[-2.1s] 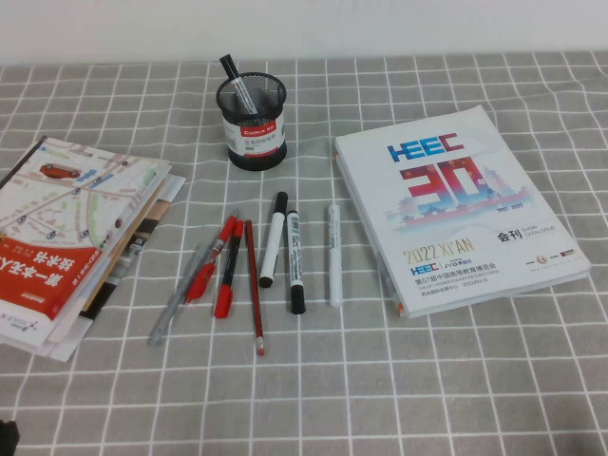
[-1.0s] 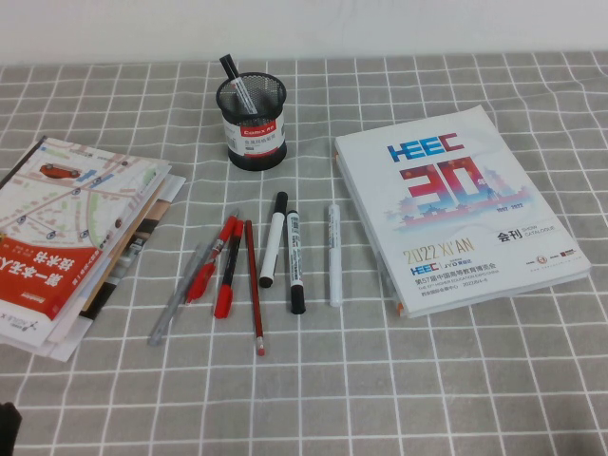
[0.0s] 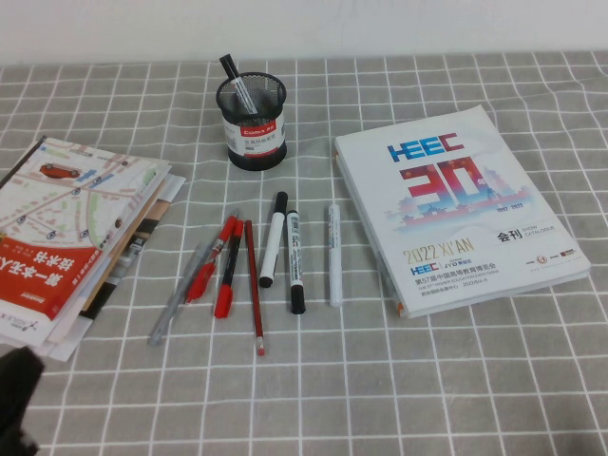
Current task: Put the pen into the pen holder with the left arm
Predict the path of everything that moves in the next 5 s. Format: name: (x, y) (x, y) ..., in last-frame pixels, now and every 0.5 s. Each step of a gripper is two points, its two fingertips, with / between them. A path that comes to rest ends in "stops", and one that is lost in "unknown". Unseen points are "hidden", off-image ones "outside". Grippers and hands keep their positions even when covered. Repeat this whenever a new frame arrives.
gray translucent pen: (179, 294) (179, 294) (179, 294) (179, 294) (180, 293) (182, 292) (185, 275) (191, 192) (198, 117) (205, 75) (216, 40)
red gel pen: (213, 257) (213, 257) (213, 257) (213, 257) (214, 257) (216, 257) (219, 258) (228, 259) (236, 259) stops
black pen with red cap: (230, 269) (230, 269) (230, 269) (230, 269) (230, 269) (230, 269) (231, 269) (239, 271) (245, 273) stops
robot's left gripper: (15, 363)/(15, 363) (109, 319)/(109, 319) (153, 299)/(153, 299) (177, 291)/(177, 291) (162, 293)/(183, 304) (165, 309)/(185, 320) (176, 307)/(181, 310) (173, 293)/(177, 295) (172, 146)/(177, 147) (175, 95)/(181, 96) (224, 40)/(229, 41)

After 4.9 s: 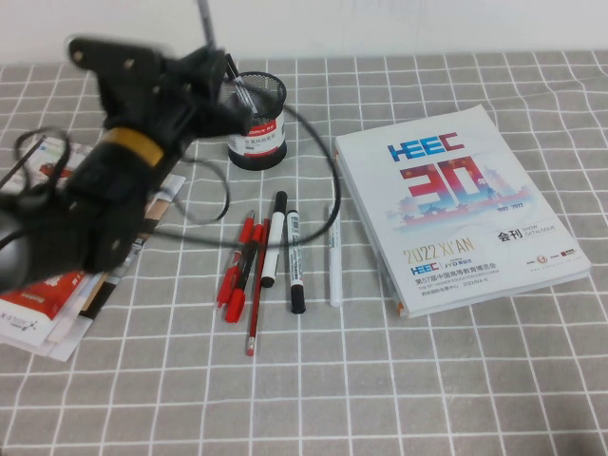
gray translucent pen: (211, 41) (235, 36) (245, 36) (243, 46) (244, 53) (248, 99) stops
robot's left gripper: (212, 59)/(217, 60) (247, 22)/(251, 23) (249, 42)/(253, 42) (247, 67)/(251, 67) (248, 75)/(253, 75) (238, 76)/(257, 78) outside (183, 118)/(183, 118) (166, 179)/(167, 179) (104, 205)/(104, 205) outside

